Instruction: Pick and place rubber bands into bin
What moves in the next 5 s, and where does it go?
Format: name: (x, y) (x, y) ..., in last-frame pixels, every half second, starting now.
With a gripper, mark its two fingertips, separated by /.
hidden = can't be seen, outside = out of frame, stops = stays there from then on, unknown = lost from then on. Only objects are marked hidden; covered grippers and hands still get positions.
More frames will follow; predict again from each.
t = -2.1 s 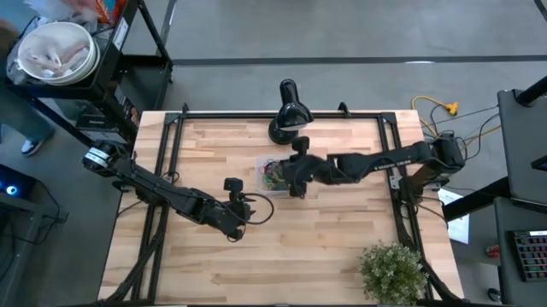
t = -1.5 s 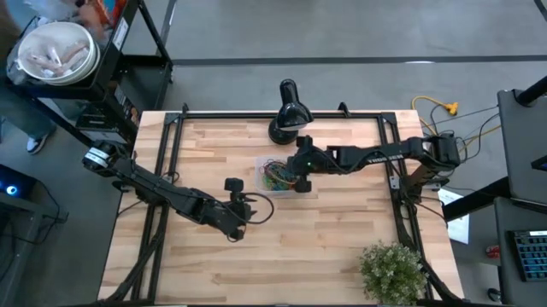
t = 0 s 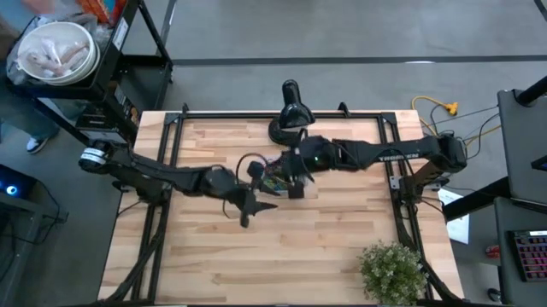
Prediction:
robot's left gripper: (280, 194)/(278, 203) (275, 160)/(275, 169) (247, 143)/(248, 153) (242, 147)/(243, 157) (231, 150)/(233, 159) (226, 151)/(228, 159) (223, 158)/(225, 166) (221, 160)/(223, 169) (213, 162)/(215, 171) (216, 172)/(217, 181) (217, 174)/(218, 183)
robot's right gripper: (270, 169)/(270, 163) (276, 170)/(275, 164) (321, 162)/(320, 157) (331, 166)/(331, 161) (338, 169)/(338, 165) (340, 171)/(340, 168) (339, 175)/(339, 171) (339, 175)/(340, 171) (340, 175)/(340, 171) (340, 175)/(340, 171) (339, 180)/(339, 177)

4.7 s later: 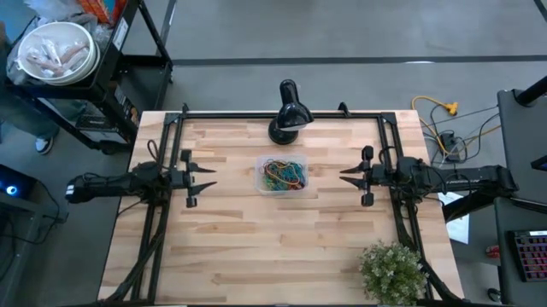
robot's right gripper: (339, 176)/(339, 173) (342, 179)/(342, 176) (346, 177)/(346, 173) (346, 180)/(346, 177) (347, 175)/(347, 172) (348, 192)/(348, 188) (348, 192)/(347, 188) (346, 192)/(346, 188) stops

